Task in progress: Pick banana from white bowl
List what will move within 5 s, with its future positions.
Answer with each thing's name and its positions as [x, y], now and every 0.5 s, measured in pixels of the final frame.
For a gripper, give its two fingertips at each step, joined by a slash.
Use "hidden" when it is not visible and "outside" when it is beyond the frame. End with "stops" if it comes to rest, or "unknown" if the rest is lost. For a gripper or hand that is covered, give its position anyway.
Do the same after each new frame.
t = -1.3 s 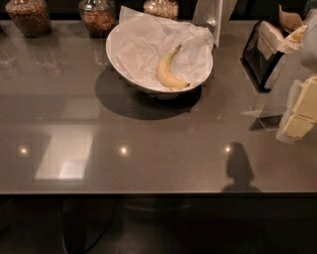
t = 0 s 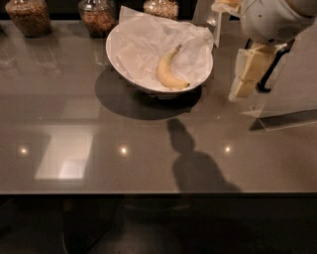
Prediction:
robot gripper: [233, 100]/[212, 7] [224, 92]/[202, 5] [214, 85]/[192, 2] [203, 78]/[176, 0] [189, 71]/[147, 1] [181, 66]/[129, 4] [187, 67]/[132, 11] [178, 65]/[145, 36] [173, 67]/[148, 49] [170, 72]/[147, 56] [170, 74]/[148, 59]

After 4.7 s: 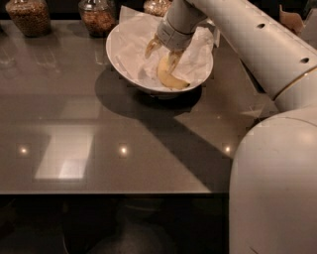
robot gripper: [169, 73]/[147, 58] [170, 75]/[148, 60] [169, 75]/[149, 61] [170, 72]/[148, 58] [171, 63]/[147, 49] [169, 59]/[146, 46] [169, 62]/[147, 48] [174, 64]/[151, 54] [175, 68]/[153, 60] [175, 73]/[153, 64] [172, 74]/[156, 70]

